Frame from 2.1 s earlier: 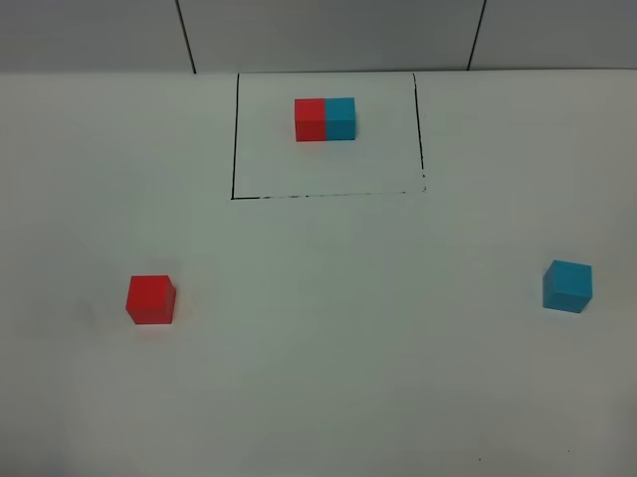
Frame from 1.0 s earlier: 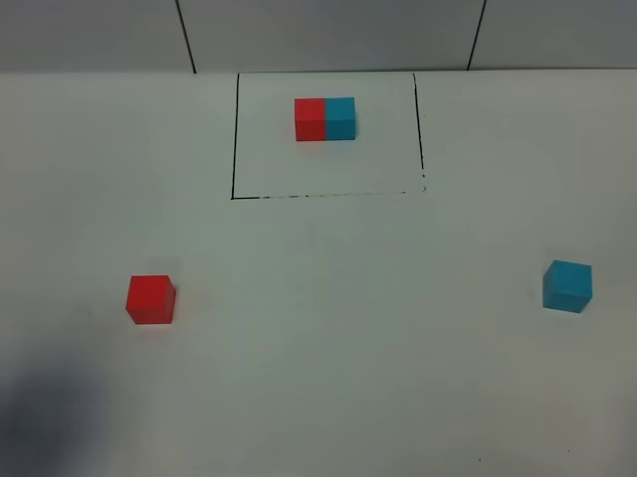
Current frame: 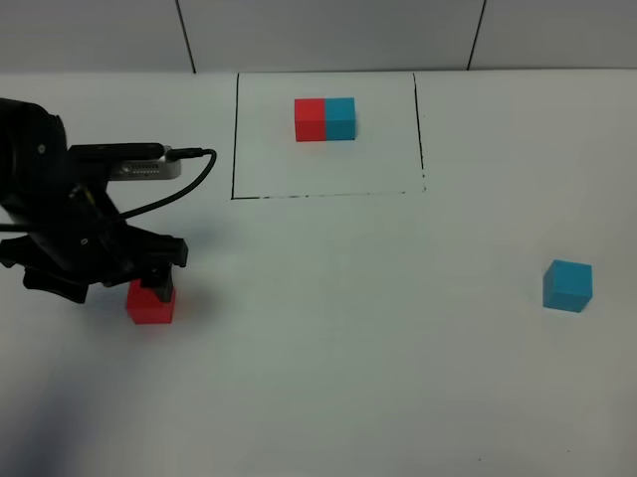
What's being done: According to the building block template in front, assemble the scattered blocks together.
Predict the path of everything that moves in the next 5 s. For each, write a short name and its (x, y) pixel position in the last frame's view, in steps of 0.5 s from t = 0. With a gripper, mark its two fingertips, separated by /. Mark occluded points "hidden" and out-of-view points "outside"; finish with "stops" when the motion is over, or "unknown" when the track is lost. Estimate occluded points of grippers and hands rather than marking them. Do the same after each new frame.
red cube: (151, 299) (151, 299) (151, 299) (161, 286) (190, 256) (287, 224) (327, 247) stops
left gripper: (82, 302)/(166, 301) (87, 298)/(171, 296) (105, 311)/(182, 310) (130, 296)/(189, 302) (178, 252)/(201, 273) (286, 216)/(290, 250) (328, 237)/(322, 273) (329, 238)/(323, 279) (329, 219)/(328, 271) (247, 164)/(272, 211) (96, 144)/(138, 182)

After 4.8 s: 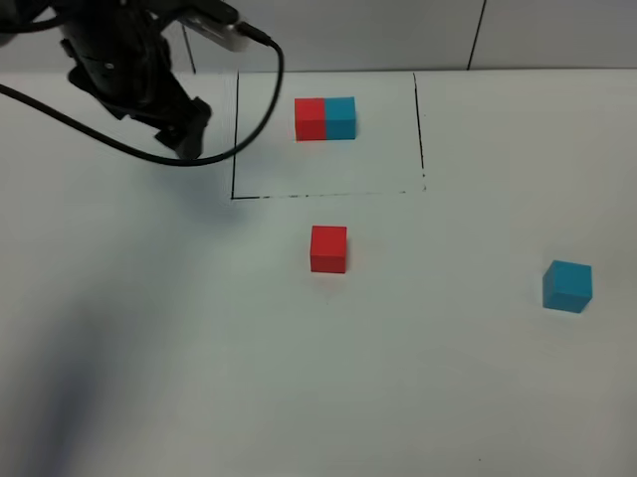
left gripper: (138, 112)/(188, 157) (5, 213)/(31, 235) outside outside outside outside outside outside outside outside outside
right gripper: outside outside outside outside outside outside outside outside (546, 268)/(635, 272) (538, 277)/(627, 281) (532, 290)/(615, 295)

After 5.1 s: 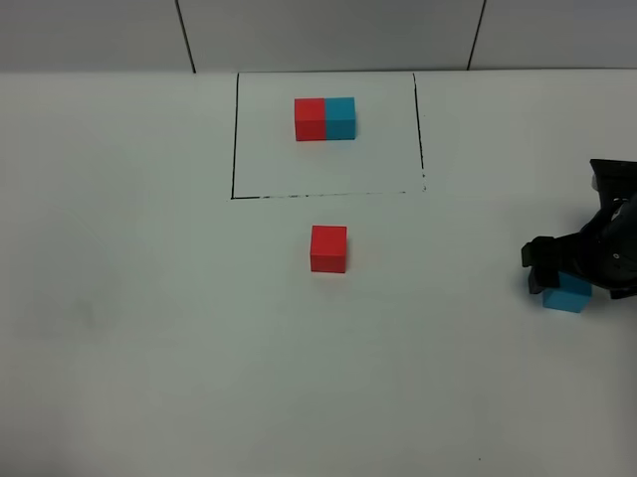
blue cube: (567, 286) (570, 276) (462, 253) (421, 250) (387, 250) (367, 250) stops
right gripper: (533, 292)/(614, 298) (549, 285)/(601, 278) (462, 277)/(463, 241) (423, 276)/(423, 240) (391, 276)/(389, 240) (371, 276)/(369, 240) (367, 277)/(365, 241) (373, 278)/(371, 240) (473, 270)/(484, 246) (573, 261)/(596, 251) outside

